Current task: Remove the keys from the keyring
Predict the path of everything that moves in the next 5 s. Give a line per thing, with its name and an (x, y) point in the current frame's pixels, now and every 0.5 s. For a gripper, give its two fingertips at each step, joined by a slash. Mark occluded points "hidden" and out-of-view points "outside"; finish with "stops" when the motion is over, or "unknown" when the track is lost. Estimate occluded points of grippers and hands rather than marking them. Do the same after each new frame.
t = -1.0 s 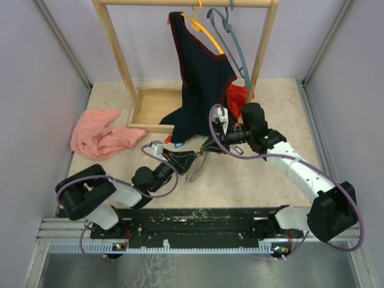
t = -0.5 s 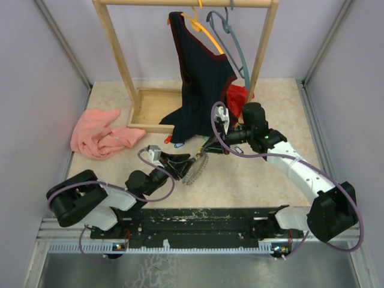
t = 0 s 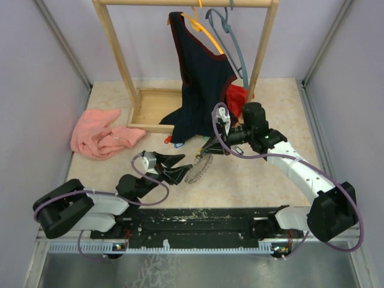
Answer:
dark metal keyring disc with small wire rings: (199, 169) (201, 175) (201, 174) (200, 173) (200, 174) (199, 176) (199, 175) (197, 171) (196, 169) (196, 166) (195, 157)
robot's left gripper: (185, 155)/(192, 164) (188, 153)/(192, 165) (196, 159)/(197, 169) (199, 161)/(200, 169) (199, 164)/(200, 169) (199, 166)/(199, 167) (198, 164)/(198, 164) (193, 162)/(193, 162) (194, 156)/(194, 156) (195, 152)/(195, 152) (193, 148)/(193, 148)

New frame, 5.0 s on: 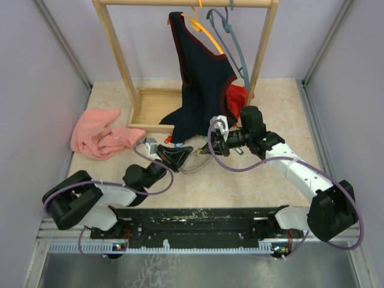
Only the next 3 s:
dark metal keyring disc with small wire rings: (195, 156) (189, 164) (188, 179) stops
key with yellow tag: (199, 151) (197, 154) (204, 149) (220, 146) (227, 153) stops
robot's left gripper: (193, 147)/(193, 147) (192, 147)/(192, 147) (189, 151)/(189, 151) (176, 144)/(185, 151) (166, 147)/(180, 153) (163, 133)/(171, 136) (138, 98)/(153, 102)
robot's right gripper: (200, 152)/(200, 151) (196, 154)/(196, 153) (202, 149)/(202, 148) (220, 146)/(221, 145) (229, 148)/(232, 140) (246, 143)/(257, 126) (282, 98)/(311, 88)

